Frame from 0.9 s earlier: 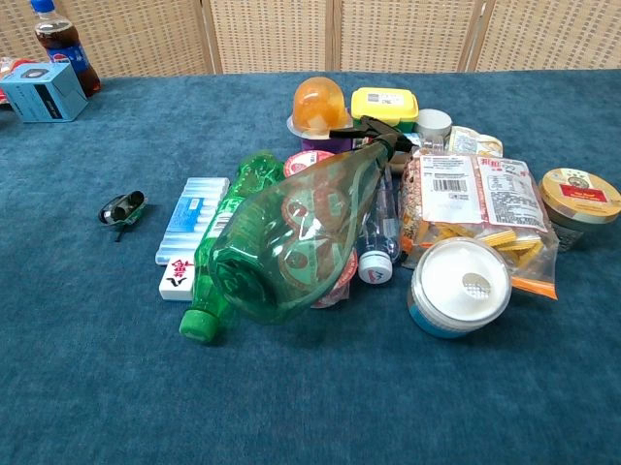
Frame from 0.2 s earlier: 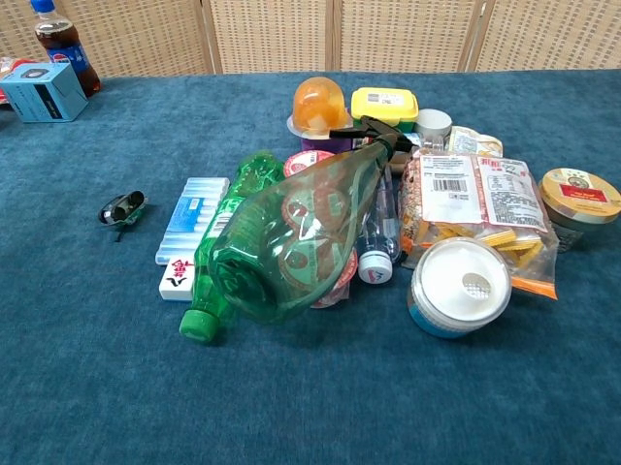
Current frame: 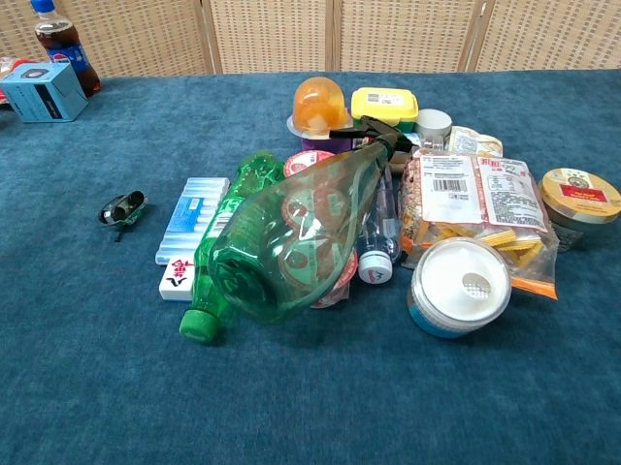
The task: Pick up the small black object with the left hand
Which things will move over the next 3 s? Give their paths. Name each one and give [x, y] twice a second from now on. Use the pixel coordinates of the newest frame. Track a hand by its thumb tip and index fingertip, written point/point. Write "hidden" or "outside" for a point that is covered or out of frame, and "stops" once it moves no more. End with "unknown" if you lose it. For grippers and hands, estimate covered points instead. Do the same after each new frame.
small black and green gadget: [123, 210] [123, 210] [123, 210] [123, 210] [111, 217] [93, 142] hidden
left robot hand: outside [53, 220]/[84, 153] [112, 238]/[135, 180] [120, 243]/[134, 197] [117, 239]/[109, 203] [101, 161]/[93, 128] outside

